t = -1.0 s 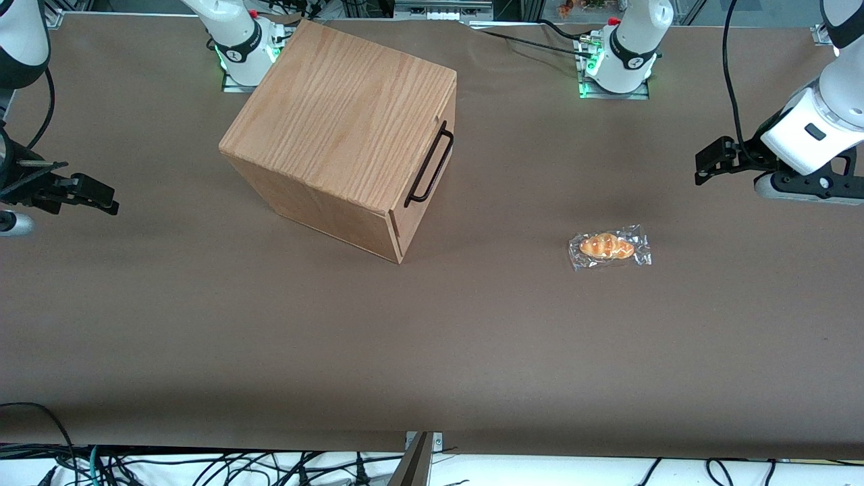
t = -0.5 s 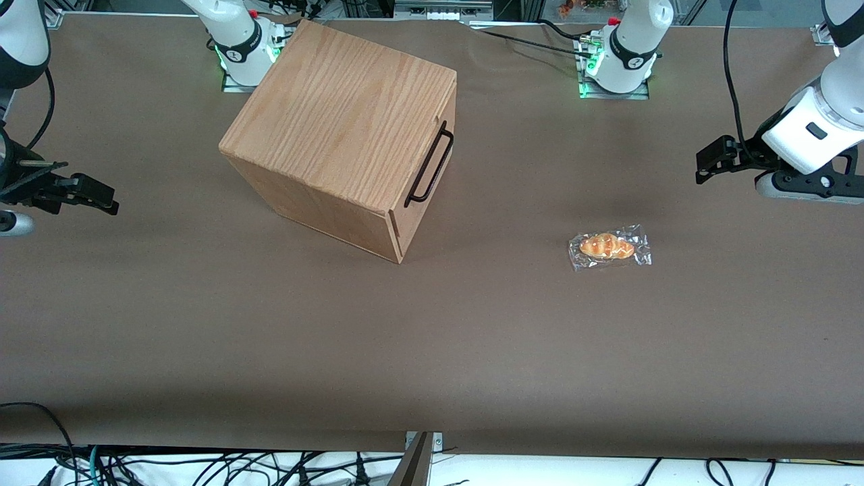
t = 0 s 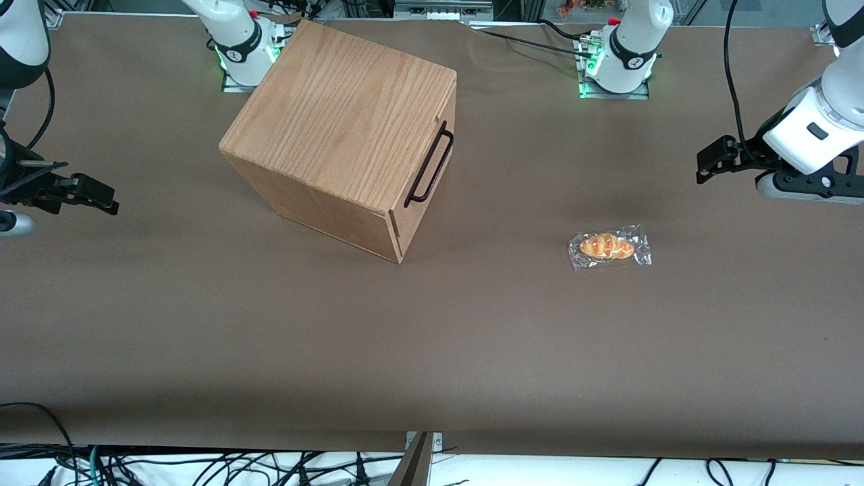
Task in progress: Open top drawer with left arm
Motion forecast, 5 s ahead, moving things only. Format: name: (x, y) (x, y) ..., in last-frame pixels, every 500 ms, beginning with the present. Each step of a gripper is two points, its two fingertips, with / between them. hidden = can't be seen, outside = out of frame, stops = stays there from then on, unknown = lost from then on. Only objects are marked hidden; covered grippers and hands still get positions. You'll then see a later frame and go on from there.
gripper: (699, 179)/(754, 183) (698, 174)/(752, 179) (697, 174)/(751, 179) (696, 174)/(750, 178) (632, 157)/(682, 169) (521, 155)/(565, 173) (446, 162)/(487, 177) (434, 166)/(473, 183) (432, 166)/(469, 183) (436, 168)/(473, 185) (444, 171)/(481, 188)

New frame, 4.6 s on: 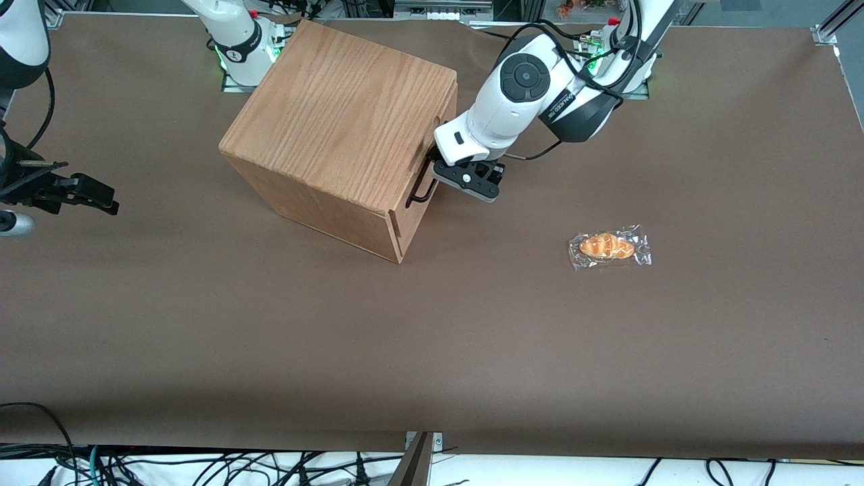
wooden top drawer with black handle: (366, 139) (380, 144) (396, 151) (414, 158) (426, 164) (444, 170) (462, 178) stops
gripper: (437, 168)/(474, 185) (447, 172)/(484, 190) (471, 182)/(508, 200) (489, 190)/(526, 208) (499, 195)/(536, 214) (517, 203)/(554, 223) (535, 211)/(572, 230) (536, 208)/(571, 228) (541, 198)/(577, 220) (619, 192)/(664, 211) (678, 191)/(733, 200)

